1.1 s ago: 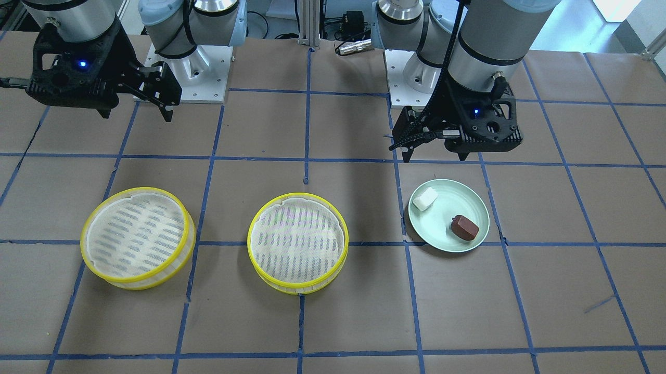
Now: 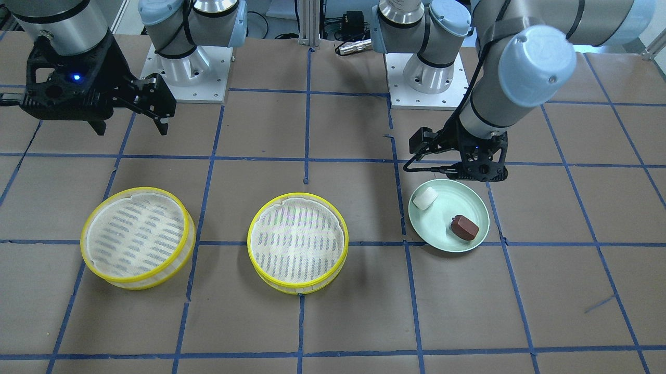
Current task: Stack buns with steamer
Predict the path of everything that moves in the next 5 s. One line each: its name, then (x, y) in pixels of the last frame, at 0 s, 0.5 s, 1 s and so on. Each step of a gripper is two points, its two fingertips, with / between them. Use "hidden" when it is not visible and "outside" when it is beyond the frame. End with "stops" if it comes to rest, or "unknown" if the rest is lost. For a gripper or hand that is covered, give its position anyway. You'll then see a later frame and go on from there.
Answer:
yellow-rimmed steamer tray: (137, 238) (137, 238) (137, 238) (137, 238) (137, 238) (138, 235) (139, 232) (157, 235) (176, 240) (204, 240) (243, 235)
white bun: (425, 199) (425, 199) (425, 199) hidden hidden hidden hidden hidden hidden (333, 244) hidden
robot's left gripper: (461, 158)/(419, 157) (443, 181)/(407, 178) (438, 211)/(408, 198) (430, 199)/(418, 192) (430, 202)/(427, 201) (386, 214)/(384, 214) (312, 210)/(310, 210) (325, 212)/(303, 211) (406, 228)/(369, 222) (479, 224)/(440, 220) (487, 225)/(451, 222)
robot's right gripper: (163, 131)/(107, 131) (126, 163)/(71, 165) (116, 209)/(66, 212) (104, 226)/(58, 226) (105, 230)/(62, 228) (108, 229)/(73, 228) (92, 230)/(88, 230) (70, 232)/(66, 232) (81, 229)/(77, 228) (179, 221)/(175, 220) (239, 211)/(235, 209)

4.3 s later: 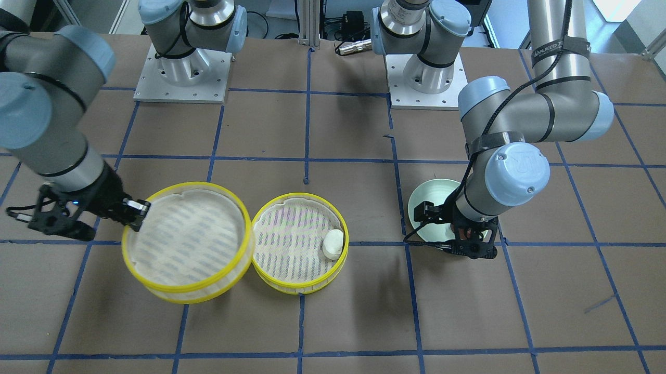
yellow-rimmed steamer tray: (188, 242) (228, 237) (268, 232) (299, 229) stops
brown bun: hidden hidden hidden hidden hidden hidden (329, 207) (320, 220) (323, 217) (327, 212) (327, 212)
robot's left gripper: (456, 227)/(418, 222) (490, 223)/(451, 220) (477, 222)/(444, 220) (466, 223)/(453, 222) (444, 224)/(439, 223) (375, 208)/(371, 209) (318, 193)/(313, 194) (333, 201)/(306, 204) (349, 201)/(310, 206) (404, 164)/(358, 170) (435, 168)/(384, 165)
robot's right gripper: (135, 226)/(131, 225) (227, 214)/(223, 213) (244, 210)/(240, 209) (252, 212)/(248, 211) (251, 213)/(248, 212) (251, 213)/(247, 212) (248, 216)/(217, 208) (183, 176)/(136, 168) (176, 112)/(121, 105) (184, 110)/(128, 107) (184, 114)/(128, 114)

